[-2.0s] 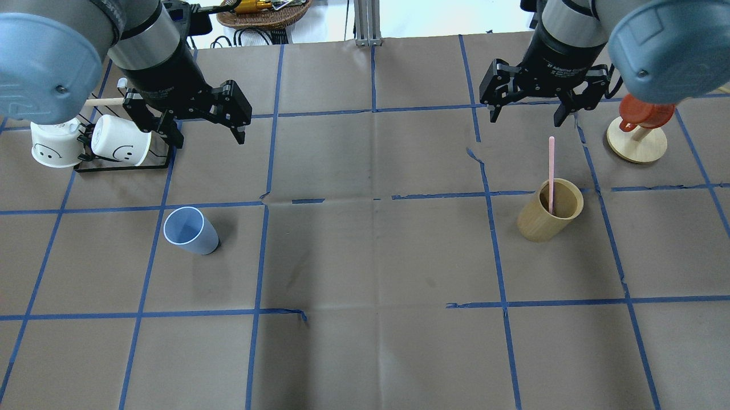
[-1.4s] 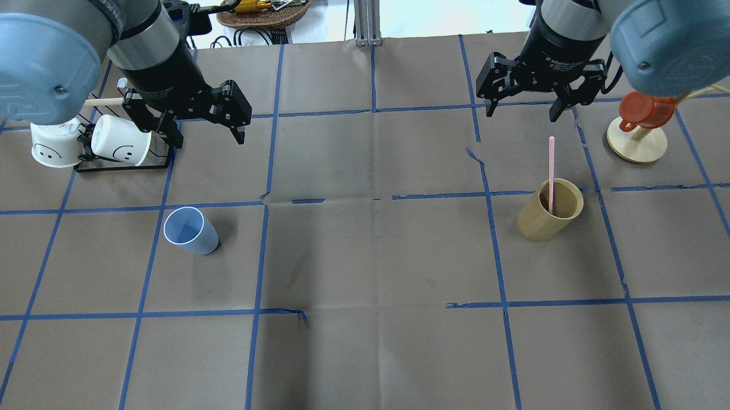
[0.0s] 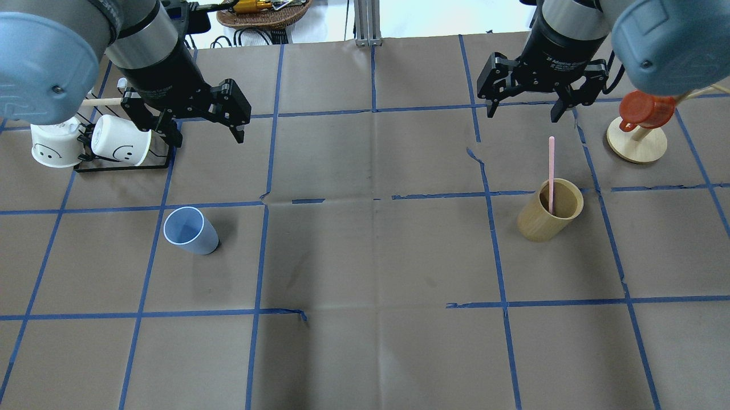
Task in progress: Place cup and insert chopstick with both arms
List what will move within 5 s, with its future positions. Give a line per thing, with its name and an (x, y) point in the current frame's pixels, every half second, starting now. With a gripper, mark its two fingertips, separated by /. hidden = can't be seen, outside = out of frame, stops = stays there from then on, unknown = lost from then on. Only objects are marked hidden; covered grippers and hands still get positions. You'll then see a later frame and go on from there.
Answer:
light blue cup: (190, 230) (190, 230) (190, 230) (190, 230) (190, 230) (190, 230) (190, 230) (190, 230) (190, 230) (197, 231) (226, 206)
robot's left gripper: (183, 143)/(240, 139) (182, 147)/(239, 143) (180, 145)/(237, 140) (179, 150)/(236, 146) (181, 152)/(237, 148) (171, 167)/(225, 166) (171, 197)/(219, 196) (185, 215)/(228, 214) (201, 231)/(231, 231) (215, 229)/(219, 228) (234, 200)/(237, 200)
robot's right gripper: (493, 114)/(551, 119) (494, 115)/(553, 120) (495, 118)/(553, 122) (494, 122)/(552, 127) (494, 124)/(551, 129) (493, 124)/(550, 129) (493, 122)/(551, 128) (493, 120)/(551, 125) (492, 126)/(550, 131) (494, 127)/(552, 132) (497, 133)/(554, 138)

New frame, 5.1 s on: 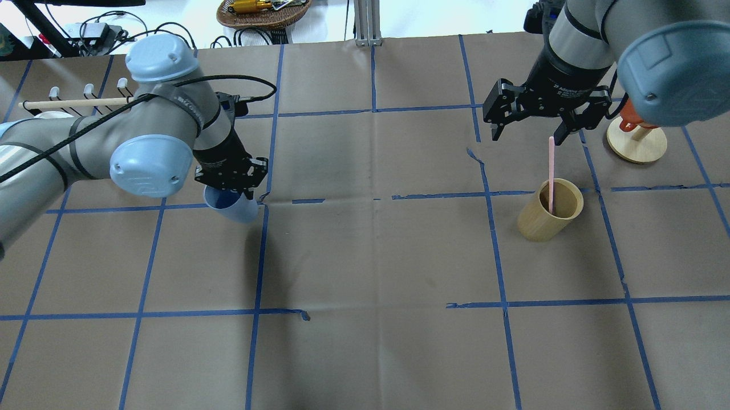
light blue cup: (232, 200) (297, 190) (362, 180) stops
pink chopstick: (551, 182) (551, 182) (551, 182) (551, 182) (551, 182) (551, 182) (551, 182) (551, 182) (549, 183) (553, 170) (563, 144)
robot's left gripper: (245, 196)/(249, 195) (331, 177)/(334, 176) (377, 175)/(380, 175) (382, 176)/(386, 175) (363, 161)/(401, 152) (320, 131)/(368, 120) (266, 124)/(318, 118) (214, 123)/(269, 115) (208, 124)/(263, 116) stops
robot's right gripper: (497, 135)/(554, 139) (504, 136)/(560, 139) (511, 144)/(567, 145) (511, 146)/(566, 146) (517, 130)/(569, 123) (522, 137)/(570, 126) (528, 156)/(575, 143) (532, 155)/(567, 146) (539, 153)/(556, 148) (548, 147)/(553, 146) (560, 109)/(565, 108)

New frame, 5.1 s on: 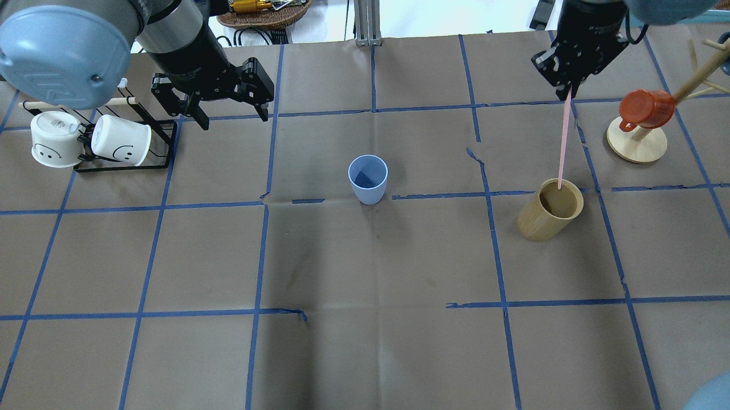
pink chopstick: (565, 139) (518, 76) (449, 69) (374, 99) (375, 128) (375, 141) (377, 155) stops
robot's right gripper: (563, 94)/(568, 93) (521, 19)/(527, 19) (413, 12)/(418, 12) (377, 66)/(382, 66) (379, 90)/(384, 89) (378, 98)/(383, 98) (375, 102)/(386, 102) (358, 95)/(408, 93) (432, 80)/(488, 75) (532, 99)/(593, 96) (538, 112)/(600, 109)

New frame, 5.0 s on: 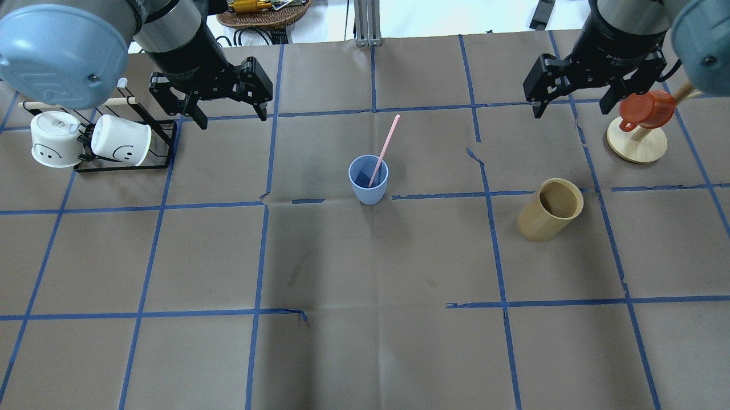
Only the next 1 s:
robot's right gripper: (538, 112)/(600, 109) (519, 117)/(581, 116) (512, 128)/(574, 128)

